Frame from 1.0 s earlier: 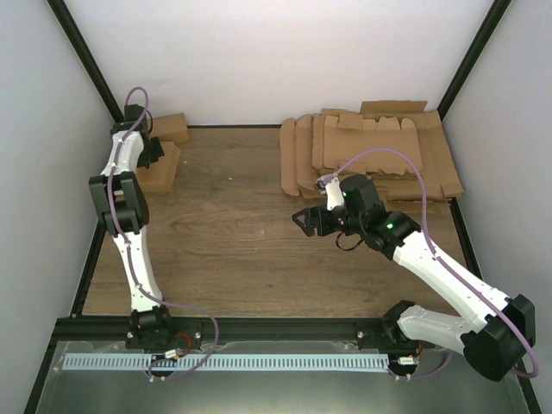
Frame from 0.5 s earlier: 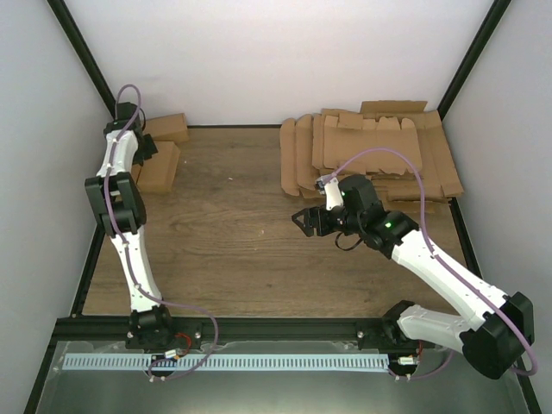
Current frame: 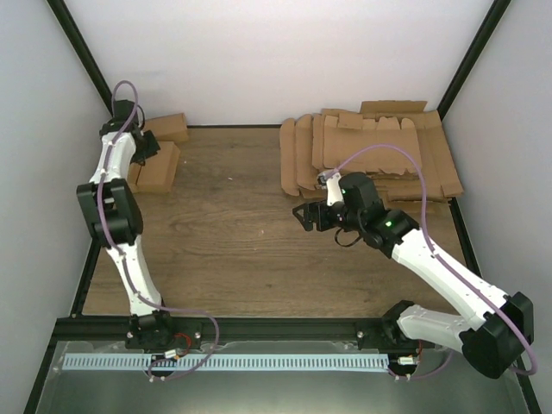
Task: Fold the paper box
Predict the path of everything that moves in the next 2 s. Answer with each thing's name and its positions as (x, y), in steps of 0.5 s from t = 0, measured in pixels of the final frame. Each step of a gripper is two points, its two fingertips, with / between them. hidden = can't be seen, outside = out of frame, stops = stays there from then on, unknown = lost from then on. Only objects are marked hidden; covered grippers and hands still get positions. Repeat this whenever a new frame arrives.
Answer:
robot's left gripper: (142, 153)/(148, 151) (143, 175)/(171, 163) (140, 205)/(171, 196) (144, 201)/(175, 195) (153, 193)/(184, 190)
robot's right gripper: (294, 211)/(318, 204) (324, 202)/(357, 195) (350, 208)/(382, 203) (357, 205)/(389, 199) (356, 192)/(386, 186)

